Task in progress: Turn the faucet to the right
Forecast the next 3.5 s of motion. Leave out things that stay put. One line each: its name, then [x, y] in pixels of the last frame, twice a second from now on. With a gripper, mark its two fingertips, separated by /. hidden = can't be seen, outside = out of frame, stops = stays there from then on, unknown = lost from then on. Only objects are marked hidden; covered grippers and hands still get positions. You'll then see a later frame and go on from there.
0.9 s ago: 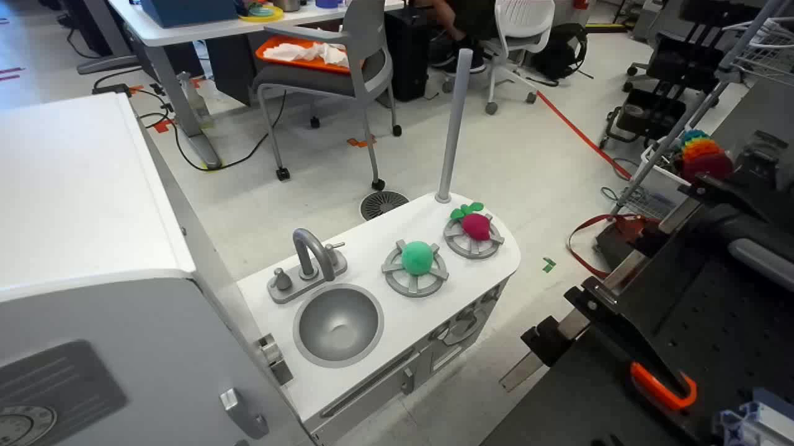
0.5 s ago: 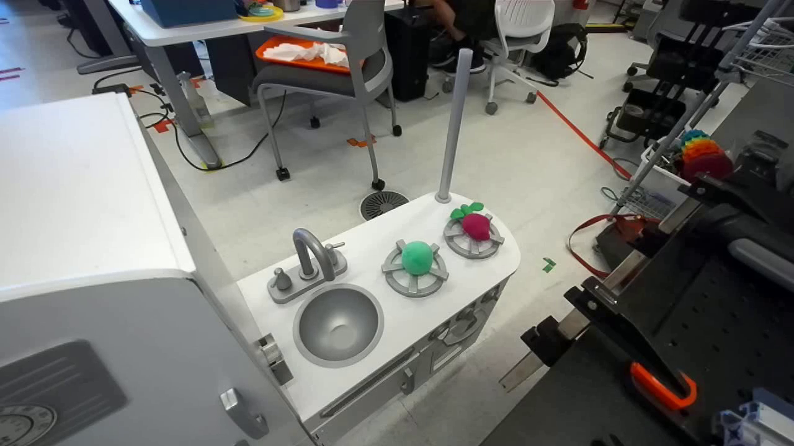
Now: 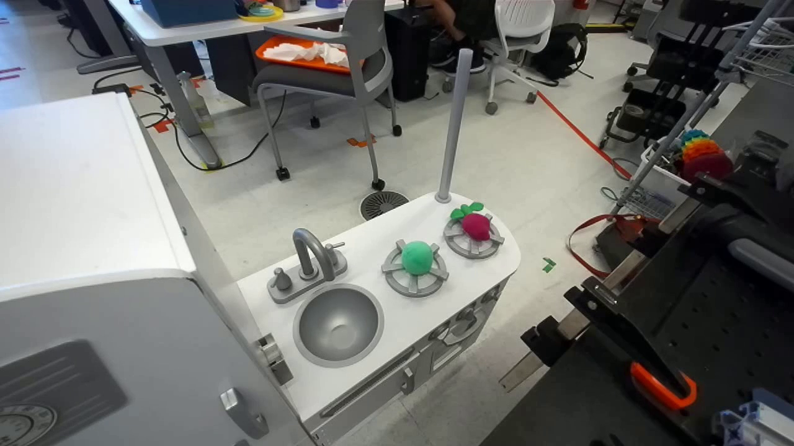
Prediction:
robot gripper: outside [466, 85]/[499, 37] [381, 177]/[454, 151] [347, 240]/[403, 213] [318, 264]/[369, 238] [320, 263]/[369, 238] [344, 247]/[392, 223] [367, 231]/[414, 208]

